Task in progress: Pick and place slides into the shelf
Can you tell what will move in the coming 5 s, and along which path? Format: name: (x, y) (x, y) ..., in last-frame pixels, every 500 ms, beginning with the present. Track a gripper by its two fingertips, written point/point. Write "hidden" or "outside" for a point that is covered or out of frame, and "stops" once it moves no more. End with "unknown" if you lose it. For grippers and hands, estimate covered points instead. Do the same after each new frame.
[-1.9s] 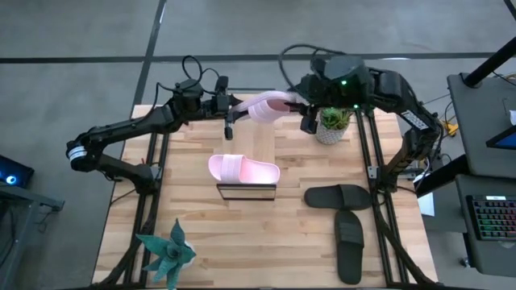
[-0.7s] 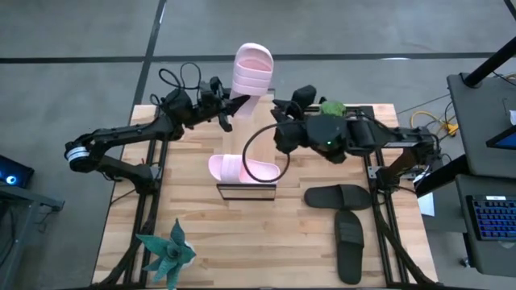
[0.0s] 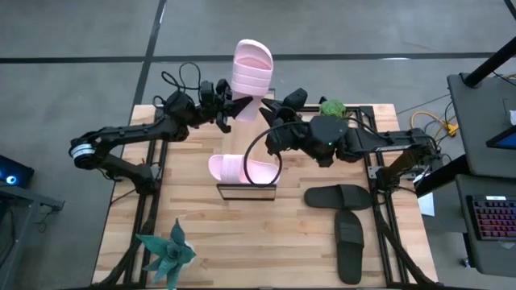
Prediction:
pink slide sandal: (251, 80) (259, 82) (261, 84) (261, 84) (261, 84) (262, 86) (263, 87) (269, 105) (275, 131) (276, 138) (275, 140)
robot's left gripper: (250, 94)/(250, 96) (259, 96)/(259, 98) (262, 102)/(262, 103) (262, 102)/(262, 104) (263, 104)/(262, 109) (261, 105)/(258, 116) (247, 115)/(241, 129) (228, 112)/(225, 128) (220, 123)/(221, 138) (232, 120)/(235, 133) (246, 116)/(249, 129)
robot's right gripper: (261, 106)/(262, 99) (262, 101)/(263, 94) (265, 93)/(268, 85) (269, 86)/(269, 86) (269, 85)/(269, 85) (272, 83)/(272, 83) (276, 84)/(276, 84) (282, 91)/(282, 91) (284, 112)/(284, 112) (278, 119)/(278, 119) (277, 122)/(277, 122)

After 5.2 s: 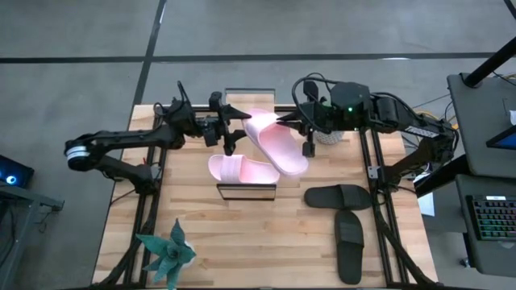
pink slide sandal: (275, 141) (275, 138) (273, 127) (269, 104) (270, 107) (271, 113) (272, 115) (277, 118) (279, 118) (275, 118) (269, 118)
robot's left gripper: (251, 117)/(253, 130) (254, 121)/(254, 123) (248, 116)/(249, 118) (243, 103)/(243, 104) (245, 109)/(245, 110) (248, 113)/(248, 114) (250, 118)/(250, 120) (256, 121)/(256, 122) (259, 122)/(259, 123) (250, 118)/(253, 129) (229, 115)/(232, 129)
robot's right gripper: (277, 122)/(277, 122) (278, 121)/(278, 121) (284, 113)/(286, 102) (284, 114)/(285, 102) (280, 120)/(279, 108) (274, 117)/(272, 107) (273, 117)/(271, 107) (276, 119)/(274, 110) (275, 116)/(275, 114) (273, 113)/(273, 113) (263, 114)/(263, 114)

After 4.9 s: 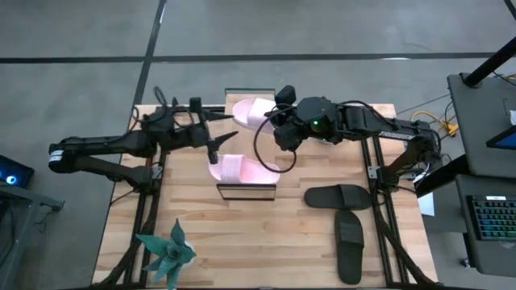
pink slide sandal: (270, 118) (263, 122) (256, 129) (255, 137) (254, 140) (253, 142) (253, 143) (254, 145) stops
robot's left gripper: (233, 116)/(236, 130) (215, 116)/(218, 129) (205, 116)/(208, 129) (205, 116)/(208, 130) (210, 118)/(213, 131) (210, 118)/(213, 131) (213, 119)/(216, 132) stops
robot's right gripper: (265, 114)/(265, 114) (255, 119)/(255, 119) (247, 129)/(247, 129) (248, 136)/(248, 136) (247, 140)/(247, 140) (245, 142)/(245, 142) (246, 144)/(244, 141) (245, 144)/(242, 135) (247, 145)/(244, 135) (254, 145)/(251, 136) (260, 134)/(258, 125)

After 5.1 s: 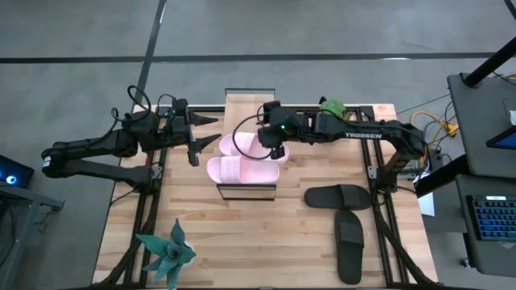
robot's right gripper: (258, 134)/(256, 124) (254, 142)/(251, 132) (249, 142)/(246, 133) (247, 137)/(247, 136) (243, 133)/(242, 133) (239, 132)/(239, 132) (240, 133)/(239, 132) (243, 137)/(240, 130) (250, 135)/(246, 127) (261, 126)/(259, 117) (287, 153)/(287, 145)

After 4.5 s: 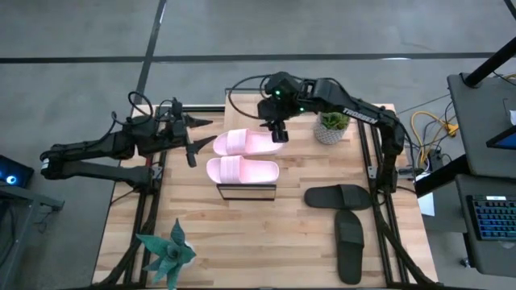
robot's left gripper: (212, 122)/(215, 134) (216, 128)/(219, 139) (216, 129)/(220, 140) (219, 131)/(221, 143) (219, 132)/(221, 144) (220, 133)/(222, 145) (223, 134)/(225, 146) (222, 134)/(224, 146) (222, 134)/(225, 146) (223, 135)/(226, 146) (227, 137)/(229, 148)
robot's right gripper: (261, 126)/(259, 117) (287, 153)/(287, 145) (301, 195)/(300, 185) (316, 226)/(315, 216) (320, 233)/(320, 224) (345, 246)/(347, 240) (337, 254)/(340, 247) (334, 261)/(338, 247) (341, 252)/(343, 242) (341, 252)/(342, 245) (343, 245)/(343, 240)

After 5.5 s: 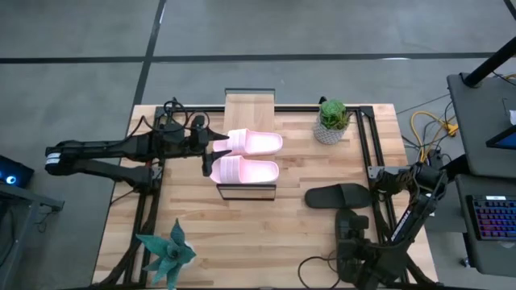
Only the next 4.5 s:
black slide sandal: (350, 245) (352, 241) (342, 256) (322, 246) (313, 240) (304, 235) (299, 230) (297, 228) (298, 227) (298, 220)
robot's left gripper: (228, 138)/(230, 149) (228, 138)/(230, 149) (228, 138)/(230, 149) (233, 145)/(232, 158) (243, 169)/(237, 181) (254, 179)/(250, 190) (273, 188)/(268, 198) (277, 194)/(271, 204) (275, 199)/(273, 201) (272, 192)/(271, 194)
robot's right gripper: (346, 239)/(346, 234) (346, 232)/(347, 230) (339, 240)/(339, 240) (320, 232)/(321, 232) (312, 213)/(312, 213) (308, 211)/(308, 211) (300, 213)/(300, 213) (298, 209)/(298, 208) (296, 204)/(296, 203) (297, 203)/(300, 196)

